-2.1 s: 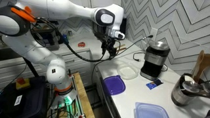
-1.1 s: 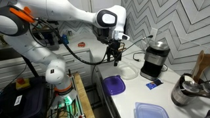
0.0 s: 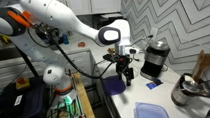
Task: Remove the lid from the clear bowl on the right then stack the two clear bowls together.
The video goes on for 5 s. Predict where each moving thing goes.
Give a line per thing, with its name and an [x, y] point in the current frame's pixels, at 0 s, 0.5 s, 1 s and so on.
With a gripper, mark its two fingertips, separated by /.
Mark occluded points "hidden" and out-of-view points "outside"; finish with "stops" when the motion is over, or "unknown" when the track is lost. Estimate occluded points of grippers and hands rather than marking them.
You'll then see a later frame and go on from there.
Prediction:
gripper: [129, 86]/[121, 81] [131, 90]/[122, 84] [137, 97]/[127, 91] [138, 97]/[127, 91] [140, 100]/[128, 94] [143, 104]/[131, 97] [146, 107]/[133, 100] [146, 109]/[134, 102] [146, 109]/[136, 103] [145, 109]/[137, 104] [145, 109]/[137, 104]

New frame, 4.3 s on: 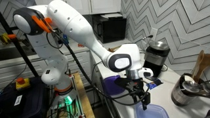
light blue plastic lid: [152, 115] [152, 115] [152, 115] [153, 115] [153, 116] [154, 116] [155, 115] [158, 114] [163, 105] [155, 93] [146, 92]
gripper: [145, 109]/[136, 104] [145, 109]/[137, 104] [144, 109]/[138, 105] [144, 109]/[138, 105] [144, 109]/[138, 105] [144, 108]/[139, 105] [143, 107]/[141, 106] [145, 106]/[144, 105] [152, 97]/[151, 96] [147, 85]/[146, 85] [138, 85]/[137, 85]

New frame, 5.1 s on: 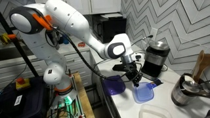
light blue plastic lid: [143, 92] [144, 95] [145, 98] [145, 98] hidden hidden hidden hidden [145, 98] stops
clear plastic bowl: [156, 117] [156, 117] [156, 117] [156, 117] hidden hidden hidden hidden hidden [153, 96] [152, 95]
gripper: [138, 86]/[136, 86] [141, 84]/[134, 81] [146, 86]/[136, 80] [147, 93]/[138, 85] [149, 115]/[145, 99] outside/[151, 107] outside/[152, 117] outside outside [147, 104]/[147, 103] [145, 97]/[145, 96]

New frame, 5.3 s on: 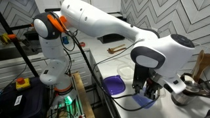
clear plastic bowl: [152, 94] [148, 81] [147, 71] [145, 71] [143, 70] [141, 70] [135, 69] [133, 68] [131, 67] [129, 67] [128, 67]
gripper: [146, 96]/[146, 95] [143, 86]/[143, 85] [140, 76]/[140, 75] [136, 71]/[136, 70] [135, 70]/[136, 70] [134, 68]/[135, 68] [129, 67]/[130, 66] [126, 66]/[127, 66] [124, 66]/[124, 65] [123, 64]/[123, 64] [122, 63]/[122, 63]

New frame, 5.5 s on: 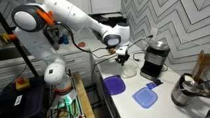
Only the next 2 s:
gripper: [122, 66]/[123, 65] [122, 66]/[123, 66] [121, 68]/[122, 67] [120, 68]/[126, 66] [120, 66]/[127, 62]

